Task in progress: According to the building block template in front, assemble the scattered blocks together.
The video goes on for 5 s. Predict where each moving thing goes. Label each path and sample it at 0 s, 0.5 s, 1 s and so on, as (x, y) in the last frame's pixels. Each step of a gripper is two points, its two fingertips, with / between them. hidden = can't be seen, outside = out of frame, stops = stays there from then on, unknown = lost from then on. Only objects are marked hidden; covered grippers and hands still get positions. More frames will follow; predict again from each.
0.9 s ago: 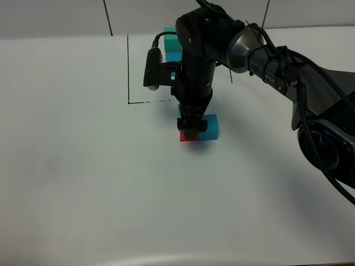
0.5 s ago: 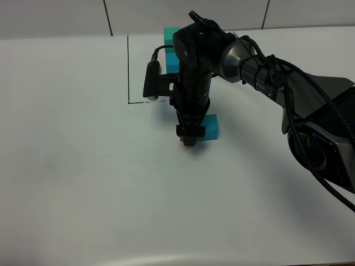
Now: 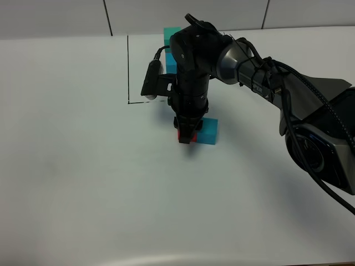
blue cube: (207, 131) (201, 142) (198, 141) stops
black robot gripper: (184, 142)/(190, 120) (185, 136)/(204, 124) (185, 131)/(207, 128) (185, 131)/(207, 129) (183, 132)/(209, 128) (177, 132)/(211, 127) (172, 120)/(213, 114) (182, 88)/(229, 82) (246, 72)/(282, 68) (346, 84)/(354, 81) outside

